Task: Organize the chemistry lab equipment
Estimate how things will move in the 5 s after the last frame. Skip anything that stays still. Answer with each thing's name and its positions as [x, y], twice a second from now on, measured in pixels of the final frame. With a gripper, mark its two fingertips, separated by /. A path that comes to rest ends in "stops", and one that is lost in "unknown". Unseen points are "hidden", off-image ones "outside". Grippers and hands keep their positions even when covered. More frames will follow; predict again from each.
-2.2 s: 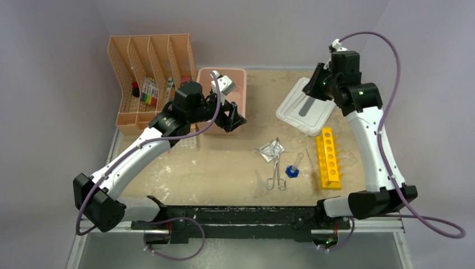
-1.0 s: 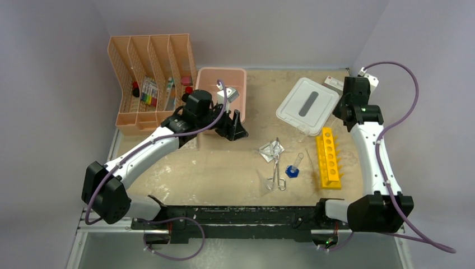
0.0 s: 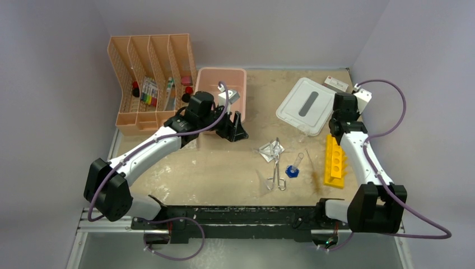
pink plastic bin: [221, 100] [221, 100] [221, 100] [221, 100] [221, 100] [221, 100] [221, 100] [221, 100] [223, 101] [226, 102] [231, 104]
small clear glass beaker: [302, 134] [302, 134] [302, 134] [302, 134] [302, 134] [302, 134] [298, 128] [274, 86] [253, 94] [235, 103] [238, 103]
robot's left gripper: [238, 129]/[248, 136] [238, 130]/[248, 137] [236, 129]/[247, 135] [218, 113]/[234, 116] [208, 107]/[225, 107] [210, 109]/[226, 109] [209, 109]/[225, 109] [189, 111]/[206, 107] [178, 113]/[195, 106] [184, 118]/[201, 112] [195, 118]/[211, 113]
robot's right gripper: [343, 121]/[347, 123] [343, 120]/[348, 123] [342, 111]/[357, 119] [331, 99]/[348, 104] [297, 119]/[316, 122] [293, 132]/[311, 135] [294, 126]/[307, 128] [270, 82]/[284, 82] [221, 88]/[233, 85] [231, 103]/[244, 100] [236, 99]/[248, 95]

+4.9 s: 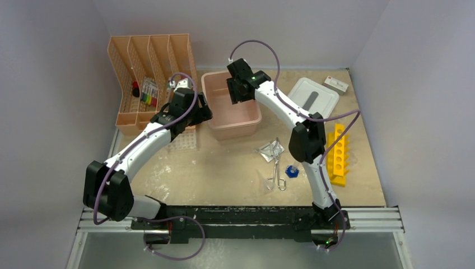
graduated cylinder with blue base: [295, 165] [295, 165] [295, 165] [295, 165] [295, 165] [295, 165] [295, 165] [295, 158] [290, 131] [266, 137] [261, 141]
robot's left gripper: [195, 118]/[211, 113] [197, 118]/[213, 113] [197, 122]/[212, 116] [198, 122]/[213, 116] [195, 118]/[211, 113] [197, 109]/[213, 106] [206, 106]/[220, 104] [206, 101]/[220, 101] [235, 106]/[247, 111] [259, 119]/[264, 134] [269, 141]/[270, 144]
robot's right gripper: [237, 101]/[249, 97] [234, 101]/[244, 96] [233, 93]/[246, 88] [233, 91]/[246, 86] [245, 65]/[262, 60] [286, 133]/[307, 134] [293, 156]/[305, 158] [295, 152]/[299, 152] [296, 121]/[300, 122] [277, 126]/[281, 126] [273, 129]/[276, 128]

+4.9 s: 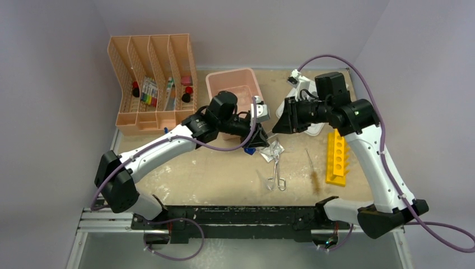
graduated cylinder with blue base: [261, 141] [258, 137] [240, 105] [233, 107] [226, 115] [221, 117] stops
robot's left gripper: [269, 139]/[270, 144] [264, 132]/[266, 136] [241, 90]/[245, 91] [233, 99]/[237, 98] [222, 112]/[226, 112] [219, 113]/[223, 114] [216, 112]/[223, 113] [214, 94]/[224, 94] [211, 99]/[221, 99] [212, 101]/[222, 101] [215, 102]/[226, 102]
robot's right gripper: [274, 129]/[277, 128] [270, 117]/[285, 113] [286, 74]/[307, 78] [279, 102]/[297, 106] [279, 114]/[297, 118] [277, 125]/[294, 129] [278, 129]/[294, 133] [278, 136]/[291, 138] [281, 140]/[291, 149] [288, 149]/[291, 155] [290, 149]/[291, 150]

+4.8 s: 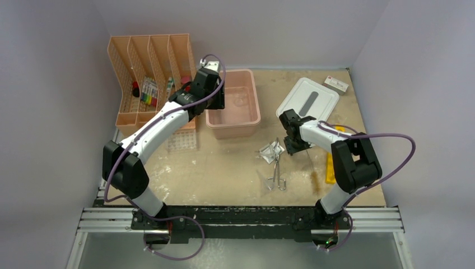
thin clear glass rod: [287, 149] [289, 146] [280, 137] [277, 134] [269, 127] [243, 112] [225, 107] [221, 117] stops
robot's left gripper: [213, 101]/[223, 102] [227, 106]/[238, 108] [267, 131]/[275, 133] [272, 141]/[275, 142] [272, 136]/[273, 137] [233, 96]/[234, 96] [220, 110]/[222, 110] [217, 116]/[219, 116] [215, 117]/[220, 117] [217, 107]/[223, 107] [215, 87]/[222, 86]
robot's right gripper: [289, 150]/[290, 151] [293, 140]/[294, 141] [288, 130]/[288, 131] [284, 121]/[285, 122] [279, 110]/[291, 120] [291, 91]/[306, 100] [285, 104]/[301, 112] [279, 116]/[295, 121] [277, 135]/[292, 139] [274, 152]/[288, 155] [270, 161]/[283, 161]

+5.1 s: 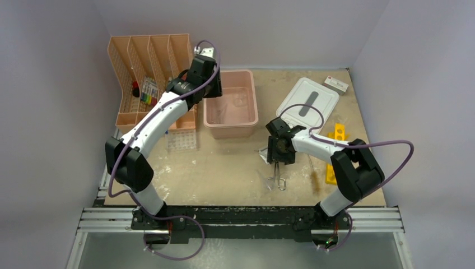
metal crucible tongs: [277, 166] [277, 166] [279, 164] [288, 151] [281, 119] [266, 108] [260, 106] [258, 107] [252, 109] [243, 106] [222, 87]
robot's left gripper: [213, 90]/[221, 90] [209, 95]/[217, 95] [208, 98]/[216, 98] [210, 99]/[218, 99] [234, 111]/[244, 110] [255, 119]/[261, 119] [255, 122]/[258, 122] [243, 113]/[252, 115] [247, 119]/[251, 120] [242, 115]/[243, 115] [221, 93]/[222, 93]
robot's right gripper: [271, 162]/[284, 163] [272, 163]/[282, 164] [277, 164]/[279, 164] [292, 147]/[294, 148] [285, 117]/[287, 117] [262, 107]/[263, 108] [256, 108]/[257, 109] [256, 109]/[257, 110] [249, 111]/[250, 112] [243, 104]/[254, 106] [258, 95]/[272, 96]

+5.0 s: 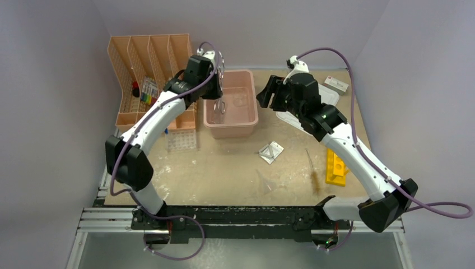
metal crucible tongs: [220, 86] [221, 106] [223, 108] [224, 110] [224, 110] [224, 110] [224, 110] [224, 110] [224, 110] [224, 110] hidden
clay wire triangle: [268, 152] [268, 152] [268, 152] [268, 152] [268, 152] [268, 152] [268, 152] [269, 142] [270, 115] [256, 112] [246, 116]
robot's left gripper: [221, 94]/[222, 94] [223, 112]/[224, 112] [225, 117]/[226, 116] [220, 110]/[227, 109] [216, 86]/[226, 85] [214, 84]/[224, 84] [213, 86]/[223, 87] [214, 84]/[225, 85] [242, 96]/[252, 97] [244, 108]/[252, 113] [239, 116]/[243, 125]
robot's right gripper: [258, 96]/[272, 97] [260, 101]/[274, 100] [264, 100]/[278, 99] [267, 105]/[280, 105] [268, 123]/[281, 124] [271, 145]/[277, 146] [270, 148]/[274, 148] [273, 143]/[274, 143] [277, 108]/[278, 108] [256, 103]/[256, 103] [248, 111]/[248, 111]

